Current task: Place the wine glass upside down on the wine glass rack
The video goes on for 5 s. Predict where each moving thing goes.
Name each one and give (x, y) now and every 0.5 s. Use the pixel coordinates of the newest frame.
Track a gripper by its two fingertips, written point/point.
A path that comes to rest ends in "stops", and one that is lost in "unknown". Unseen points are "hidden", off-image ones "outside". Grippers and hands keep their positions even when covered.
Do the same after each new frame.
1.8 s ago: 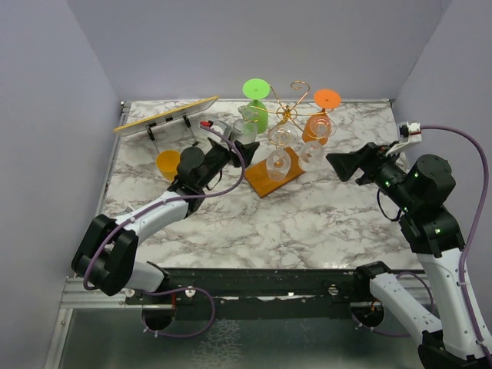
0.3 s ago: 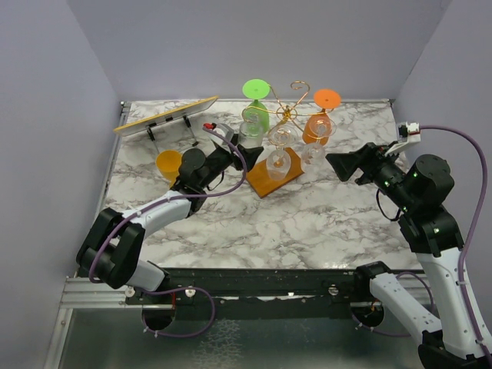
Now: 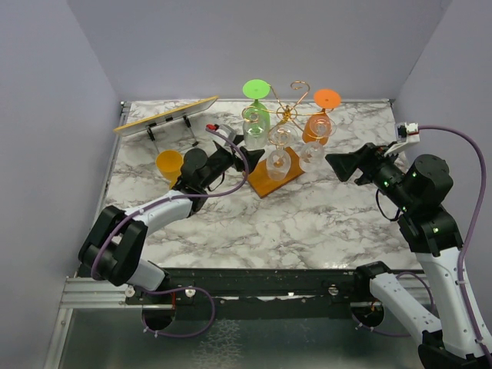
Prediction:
yellow wine glass: (171, 168) (171, 168) (171, 168) (171, 168) (170, 159) (167, 135) (164, 112) (194, 102) (209, 108) (205, 114) (202, 119)
robot's left gripper: (246, 136)/(264, 149) (233, 149)/(255, 161) (196, 144)/(216, 140) (170, 159)/(185, 153) (181, 163)/(181, 163) (176, 142)/(176, 142) (165, 107)/(165, 107) (191, 101)/(191, 101) (197, 109)/(197, 109) (192, 113)/(192, 113) (189, 119)/(189, 119)
robot's right gripper: (328, 154)/(347, 153) (328, 153)/(348, 152) (328, 153)/(347, 152) (328, 153)/(347, 152) (328, 153)/(347, 151) (329, 152)/(347, 151) (328, 143)/(346, 141) (316, 117)/(332, 107) (271, 115)/(283, 96) (240, 108)/(251, 100) (242, 101)/(243, 101)

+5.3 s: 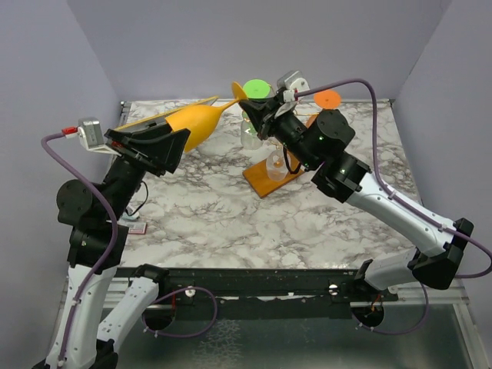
yellow wine glass: (199, 123) (206, 156) (208, 181) (208, 181) (209, 179) (208, 182) (207, 186) (205, 180) (203, 166) (204, 162) (204, 150)
robot's left gripper: (171, 122)/(187, 127) (152, 124)/(181, 132) (216, 140)/(226, 147) (213, 142)/(221, 146) (211, 143)/(222, 156) (223, 155)/(227, 158) (228, 164)/(228, 164) (216, 161)/(216, 161) (216, 148)/(216, 148) (216, 147)/(216, 147) (210, 145)/(215, 152)
robot's right gripper: (241, 100)/(241, 100) (239, 124)/(239, 123) (233, 140)/(233, 140) (234, 141)/(234, 140) (233, 142)/(233, 141) (227, 149)/(227, 149) (223, 157)/(225, 146) (230, 153)/(237, 125) (217, 140)/(226, 128) (212, 141)/(219, 139) (209, 139)/(209, 139)

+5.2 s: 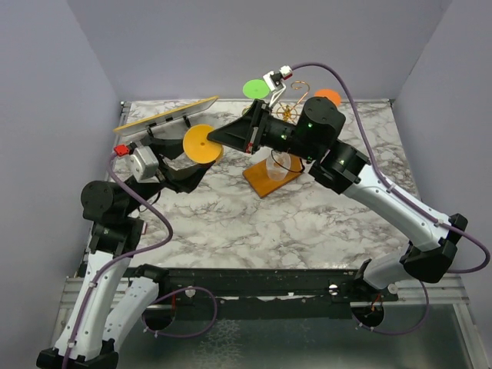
yellow wine glass: (204, 145) (222, 106) (279, 55) (296, 48) (279, 78) (282, 99) (291, 98) (301, 103) stops
robot's left gripper: (200, 138)/(214, 157) (181, 138)/(208, 165) (185, 141)/(210, 166) (194, 145)/(215, 167) (197, 146)/(217, 166) (195, 145)/(217, 162) (193, 146)/(215, 161) stops
robot's right gripper: (209, 135)/(209, 135) (217, 106)/(217, 106) (277, 47)/(278, 47) (296, 40)/(296, 40) (281, 63)/(281, 63) (283, 81)/(283, 81) (293, 78)/(294, 78) (301, 81)/(301, 81) (309, 78)/(309, 78) (310, 76)/(310, 77) (302, 74)/(304, 76)

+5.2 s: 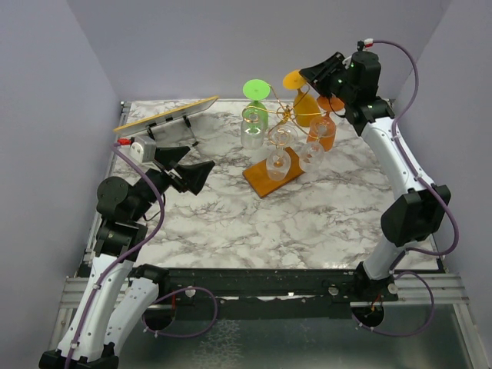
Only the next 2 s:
robot's left gripper: (190, 147)/(213, 160) (191, 148)/(214, 160) (189, 149)/(212, 159) (175, 149)/(203, 152) (155, 149)/(187, 152)
robot's right gripper: (301, 72)/(305, 76) (300, 68)/(308, 74) (302, 72)/(311, 76) (346, 95)/(372, 104) (371, 164)/(402, 176)

